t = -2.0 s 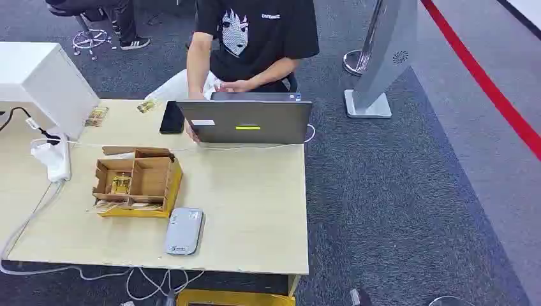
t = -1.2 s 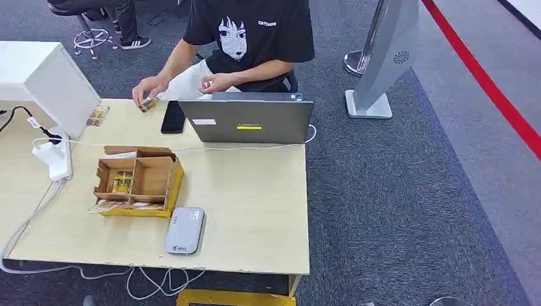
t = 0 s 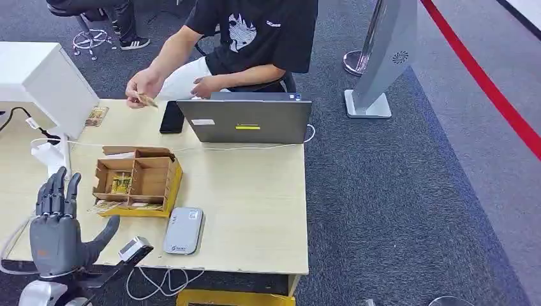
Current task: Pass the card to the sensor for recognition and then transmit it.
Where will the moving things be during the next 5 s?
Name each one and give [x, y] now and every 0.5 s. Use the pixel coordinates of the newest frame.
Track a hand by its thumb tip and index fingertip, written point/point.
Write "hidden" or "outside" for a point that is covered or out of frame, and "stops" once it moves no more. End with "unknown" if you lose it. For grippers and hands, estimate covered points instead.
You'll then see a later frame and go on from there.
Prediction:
yellow printed card: [145, 100] [113, 162] [92, 178] [94, 169] [100, 171] [132, 192] [165, 212] [192, 225] [197, 206] [175, 177] [151, 145]
robot hand: [116, 217]/[78, 174] [98, 199]/[87, 150] [91, 190]/[87, 148] [94, 174]/[93, 159] [104, 173]/[104, 163] [136, 195]/[137, 184] [167, 216]/[170, 204] [194, 230]/[197, 217] [198, 211]/[202, 199] [173, 183]/[176, 171] [148, 159]/[149, 142]
human hand on the left: [138, 92]/[129, 96] [114, 149]/[106, 149] [92, 166]/[83, 164] [100, 152]/[88, 152] [125, 116]/[111, 126] [142, 111]/[126, 123] [158, 106]/[142, 120] [171, 101]/[153, 116] [167, 96]/[147, 108] [162, 115]/[149, 127] [155, 131]/[149, 141]
human hand on the right: [194, 82]/[192, 92] [199, 85]/[196, 95] [199, 85]/[196, 95] [199, 85]/[196, 95] [199, 85]/[197, 95] [202, 86]/[199, 95] stops

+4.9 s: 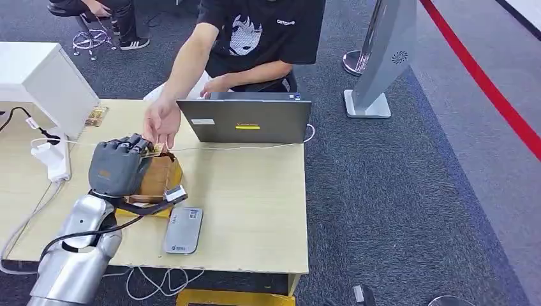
yellow printed card: [152, 151] [146, 119] [95, 114] [90, 122] [92, 125] [92, 126] [93, 126] [93, 125] [94, 123] stops
pale printed card: hidden [146, 205] hidden hidden [146, 205] [146, 205] [146, 205] [147, 205] [148, 201] [150, 197] [141, 178]
robot hand: [148, 158]/[150, 146] [149, 164]/[144, 127] [162, 184]/[158, 140] [168, 205]/[168, 160] [156, 216]/[158, 171] [147, 224]/[151, 180] [145, 224]/[150, 181] [144, 221]/[148, 182] [143, 212]/[146, 185] [142, 203]/[144, 188] [132, 183]/[134, 174]
human hand on the left: [157, 135]/[152, 147] [146, 113]/[138, 117] [99, 103]/[91, 107] [101, 114]/[88, 116] [103, 121]/[88, 121] [102, 120]/[87, 122] [103, 119]/[88, 122] [103, 117]/[89, 121] [103, 112]/[91, 115] [103, 107]/[93, 109] [104, 105]/[98, 108]

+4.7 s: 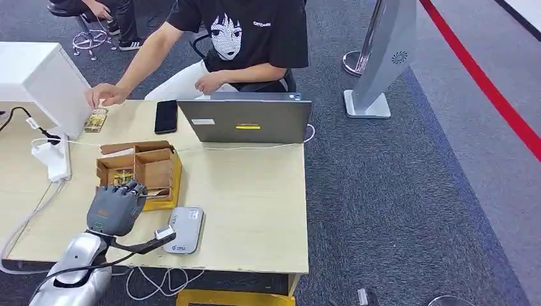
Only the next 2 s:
pale printed card: [150, 195] [135, 167] [119, 139] [103, 111] [163, 64]
robot hand: [142, 199]/[144, 189] [126, 173]/[127, 163] [110, 146]/[111, 137] [94, 119]/[95, 111] [70, 135]/[16, 140]
human hand on the left: [103, 105]/[94, 107] [104, 105]/[100, 108] [105, 105]/[106, 110] [107, 105]/[112, 112] [158, 65]/[156, 65]

